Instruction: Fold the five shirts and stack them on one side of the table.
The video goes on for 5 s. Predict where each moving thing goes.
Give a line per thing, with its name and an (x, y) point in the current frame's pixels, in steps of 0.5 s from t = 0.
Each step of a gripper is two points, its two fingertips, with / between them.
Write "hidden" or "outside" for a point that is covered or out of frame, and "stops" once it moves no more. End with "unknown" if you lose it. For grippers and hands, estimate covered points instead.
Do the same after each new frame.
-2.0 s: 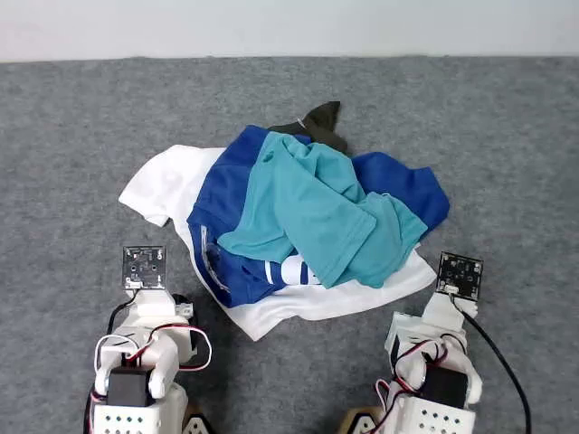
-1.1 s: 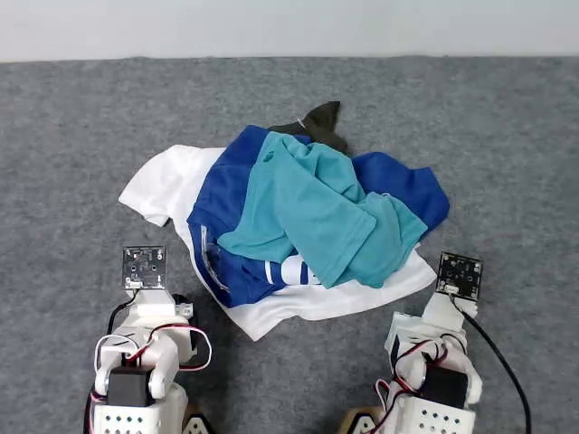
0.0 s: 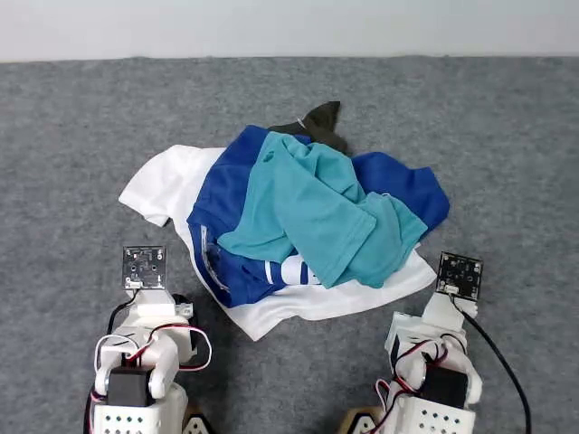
teal shirt: (318, 213) (318, 213) (318, 213) (318, 213) (318, 213) (318, 215) (292, 216) (152, 219) (148, 238) (145, 253) (145, 252)
royal blue shirt: (299, 212) (299, 212) (299, 212) (299, 212) (299, 212) (299, 212) (279, 213) (140, 231) (90, 246) (50, 256) (50, 253)
left gripper: (168, 312)/(177, 312) (166, 291)/(175, 293) (159, 258)/(165, 261) (176, 244)/(187, 255) (212, 242)/(236, 265) (228, 243)/(250, 262) (207, 234)/(216, 240) (69, 193)/(78, 197) (38, 189)/(68, 188) (50, 189)/(95, 189) (150, 219)/(184, 230)

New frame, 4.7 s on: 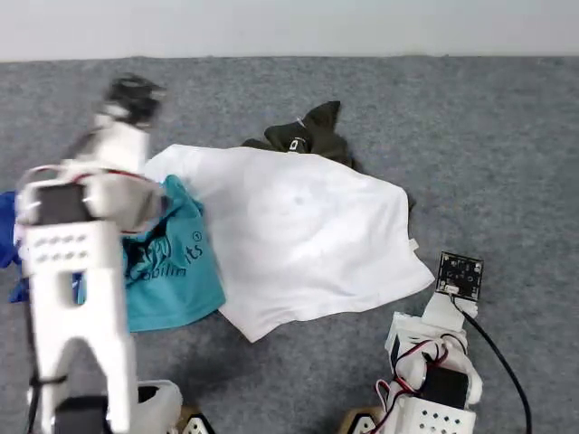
teal shirt: (145, 253) (145, 251) (68, 253) (64, 262) (61, 267) stops
royal blue shirt: (50, 253) (50, 253) (43, 264) (37, 270) stops
white shirt: (279, 231) (279, 231) (279, 231) (279, 231) (279, 231) (276, 224) (271, 208) (167, 125) (62, 153) (50, 197) (54, 217)
left gripper: (122, 197)/(166, 204) (168, 233)/(195, 248) (61, 260)/(72, 266) (95, 221)/(132, 236) (172, 203)/(220, 226) (232, 200)/(268, 223) (230, 181)/(243, 189) (122, 122)/(131, 127) outside (5, 145)/(49, 132) (78, 166)/(115, 163)

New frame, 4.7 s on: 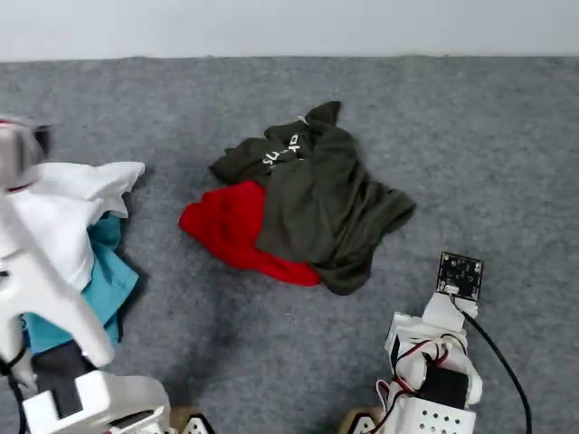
dark olive shirt: (318, 197) (318, 197) (318, 197) (318, 195) (301, 175) (115, 129) (56, 184) (52, 214) (51, 233) (50, 249) (50, 249)
left gripper: (5, 145)/(49, 132) (126, 181)/(160, 184) (248, 217)/(270, 236) (301, 214)/(315, 231) (283, 170)/(291, 177) (72, 120)/(81, 125) outside outside outside outside outside
right gripper: (404, 331)/(413, 333) (404, 331)/(413, 333) (404, 331)/(413, 333) (404, 331)/(413, 333) (404, 331)/(413, 333) (404, 331)/(413, 333) (404, 331)/(413, 333) (404, 331)/(413, 333) (404, 331)/(413, 333) (404, 326)/(413, 328) (407, 303)/(417, 304)

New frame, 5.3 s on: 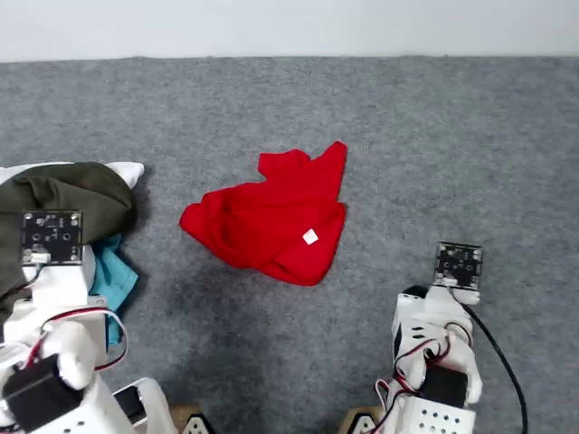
red shirt: (275, 218) (275, 218) (275, 218) (275, 218) (275, 218) (275, 218) (275, 218) (282, 208) (294, 186) (291, 169) (272, 158)
left gripper: (77, 280)/(90, 280) (77, 281)/(90, 281) (77, 282)/(90, 282) (77, 282)/(90, 282) (77, 282)/(90, 282) (77, 282)/(90, 282) (77, 282)/(90, 282) (82, 285)/(95, 286) (89, 290)/(101, 292) (87, 292)/(100, 294) (84, 295)/(96, 297)
right gripper: (409, 289)/(419, 289) (353, 278)/(368, 271) (298, 267)/(317, 252) (259, 259)/(281, 239) (246, 255)/(270, 235) (270, 250)/(281, 241) (281, 224)/(288, 217) (334, 157)/(341, 150) (375, 106)/(382, 99) (362, 79)/(369, 72) (344, 47)/(351, 40)

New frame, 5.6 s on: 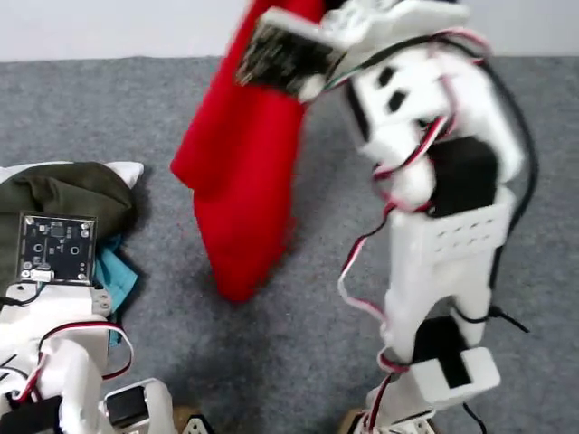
red shirt: (250, 145) (394, 206) (380, 231) (363, 234) (338, 203) (313, 149) (296, 175) (286, 209) (295, 218) (296, 217) (294, 211)
left gripper: (80, 298)/(92, 300) (83, 293)/(96, 295) (83, 293)/(96, 295) (83, 293)/(96, 295) (85, 292)/(98, 294) (91, 292)/(104, 294) (109, 294)/(125, 300) (160, 287)/(186, 305) (223, 275)/(249, 299) (261, 275)/(286, 300) (240, 244)/(259, 262)
right gripper: (322, 9)/(329, 2) (493, 113)/(500, 104) (479, 181)/(487, 172) (403, 199)/(411, 192) (356, 127)/(372, 123) (349, 0)/(376, 0) (316, 21)/(336, 21) (366, 110)/(375, 109) (407, 126)/(416, 126) (414, 125)/(423, 126) (429, 125)/(438, 126)

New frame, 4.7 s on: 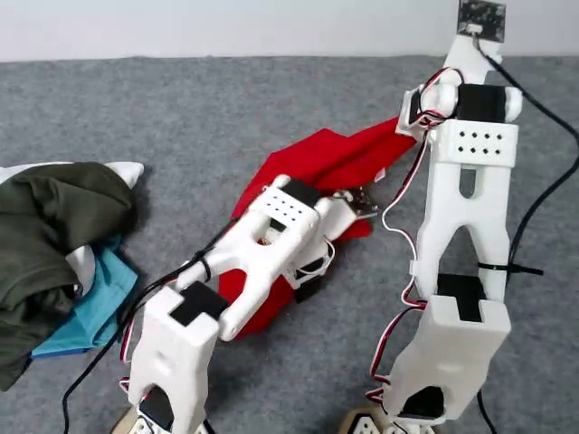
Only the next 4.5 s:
red shirt: (297, 217) (292, 207) (283, 202) (284, 212) (288, 219) (288, 219) (289, 220) (286, 210) (291, 174) (299, 131)
left gripper: (276, 275)/(300, 301) (217, 223)/(231, 236) (164, 193)/(173, 199) (173, 208)/(201, 222) (233, 249)/(273, 278) (271, 280)/(300, 310) (288, 292)/(300, 304) (265, 215)/(273, 222) (153, 114)/(170, 129) (22, 13)/(49, 36)
right gripper: (416, 125)/(425, 126) (438, 125)/(447, 126) (451, 122)/(460, 123) (439, 123)/(448, 125) (428, 128)/(437, 129) (427, 128)/(436, 129) (427, 131)/(436, 131) (430, 148)/(439, 149) (481, 88)/(499, 92) (545, 9)/(574, 16)

